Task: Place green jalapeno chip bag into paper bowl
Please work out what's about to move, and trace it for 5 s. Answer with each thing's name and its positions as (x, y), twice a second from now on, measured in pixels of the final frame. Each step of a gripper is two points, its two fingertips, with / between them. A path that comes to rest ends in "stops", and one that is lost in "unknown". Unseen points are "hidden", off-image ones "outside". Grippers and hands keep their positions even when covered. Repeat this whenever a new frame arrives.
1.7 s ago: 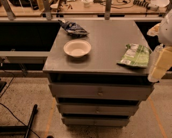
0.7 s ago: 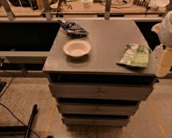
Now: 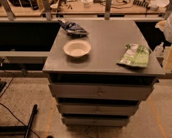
green jalapeno chip bag: (135, 56) (135, 56) (135, 56) (135, 56) (135, 56) (135, 56) (135, 56) (135, 56) (134, 55) (132, 53) (131, 50)
robot gripper: (155, 27)/(164, 69) (150, 28)/(163, 67) (148, 30)/(164, 68) (147, 33)/(165, 69) (143, 34)/(163, 70) (140, 36)/(160, 71) (138, 39)/(157, 71) (137, 44)/(151, 68) (139, 51)/(145, 62) (140, 53)/(142, 57) (138, 49)/(141, 53)

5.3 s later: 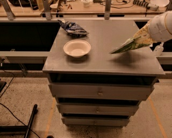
green jalapeno chip bag: (130, 45) (119, 31) (116, 27) (101, 29) (80, 31) (74, 35) (67, 40) (67, 41) (69, 39) (71, 38) (74, 39)
robot gripper: (133, 37)/(136, 42) (122, 20)/(124, 25) (118, 15)/(120, 20) (103, 17)/(105, 22) (83, 18)/(85, 23) (76, 22)/(78, 27) (68, 26)/(70, 31) (68, 28)/(71, 33) (70, 25)/(73, 30) (73, 24)/(76, 30) (76, 25)/(79, 31)

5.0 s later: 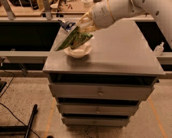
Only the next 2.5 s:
green jalapeno chip bag: (74, 39) (73, 45) (73, 50) (78, 60) (80, 66) (80, 66)
white paper bowl: (78, 49) (76, 49) (73, 48) (74, 47) stops
robot gripper: (76, 25)/(79, 31) (74, 31)/(79, 37) (71, 35)/(82, 47) (66, 23)/(93, 54) (67, 19)/(96, 53) (69, 18)/(96, 52)

